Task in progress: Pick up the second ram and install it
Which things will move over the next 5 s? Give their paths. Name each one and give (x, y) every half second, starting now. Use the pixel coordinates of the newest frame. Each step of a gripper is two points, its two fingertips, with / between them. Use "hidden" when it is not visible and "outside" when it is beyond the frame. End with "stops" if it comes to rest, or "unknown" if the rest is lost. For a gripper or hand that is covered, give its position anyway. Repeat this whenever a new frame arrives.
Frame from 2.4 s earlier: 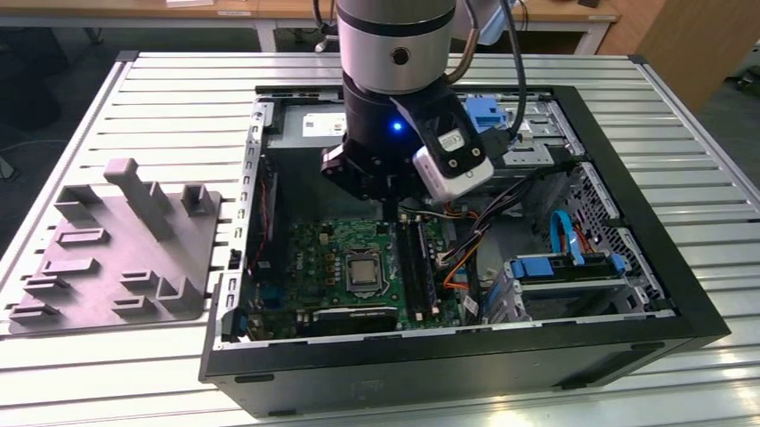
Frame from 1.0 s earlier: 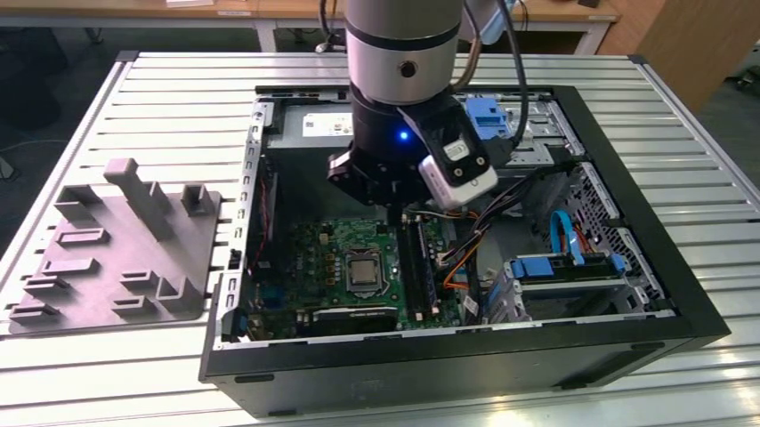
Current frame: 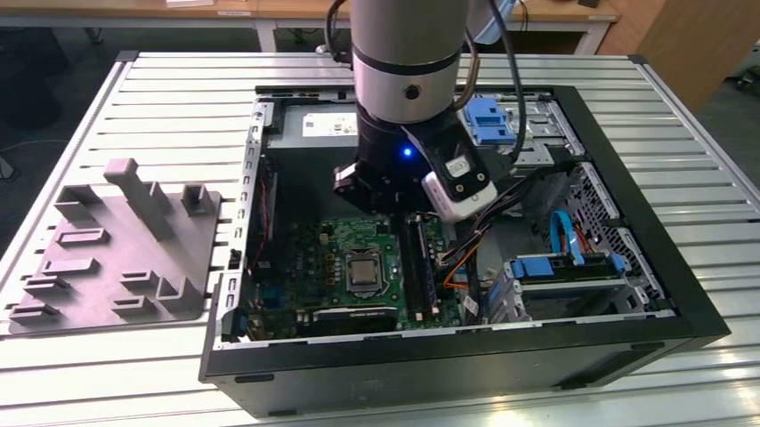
black RAM stick: (400, 238) (404, 241) (409, 242) (413, 244) (416, 246) (417, 248) (419, 251) (419, 253) stops
gripper: (400, 235)/(399, 235) (403, 238)/(402, 238) (409, 240)/(408, 240) (412, 242)/(411, 242) (415, 243)/(414, 243) (417, 245)/(416, 245) (419, 248)/(417, 248) (419, 252)/(418, 252) stops

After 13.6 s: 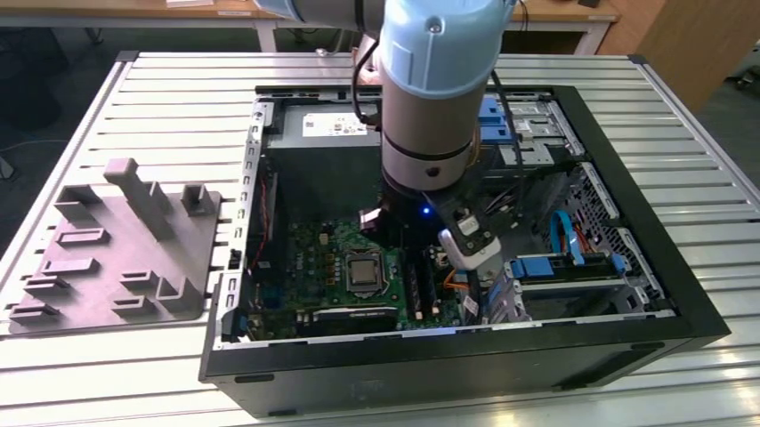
gripper: (417, 261)/(411, 261) (419, 254)/(413, 254) (421, 246)/(414, 246) (421, 245)/(414, 245) (419, 245)/(416, 245) (418, 245)/(418, 245) (418, 245)/(418, 245) (418, 245)/(418, 245) (418, 243)/(417, 243) (416, 234)/(416, 234) (414, 225)/(414, 225)

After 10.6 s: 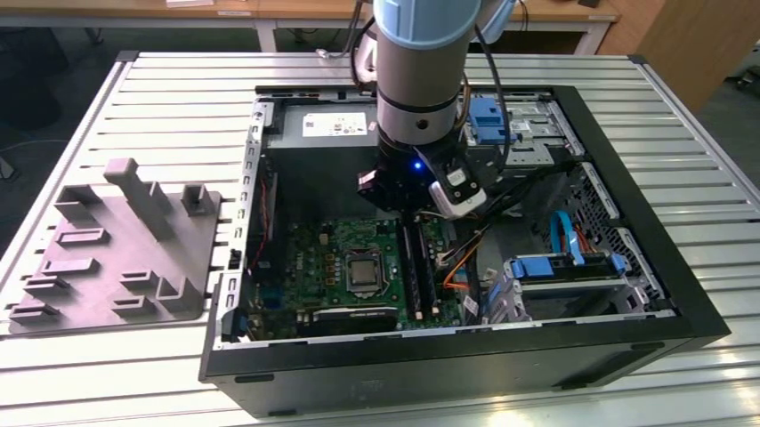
gripper: (409, 226)/(409, 226) (409, 222)/(409, 222) (410, 219)/(410, 219) (410, 220)/(410, 220) (411, 227)/(411, 227) (413, 236)/(413, 236) (414, 246)/(414, 246) (416, 258)/(416, 258) (418, 269)/(418, 269) (419, 274)/(419, 274) (420, 275)/(420, 275)

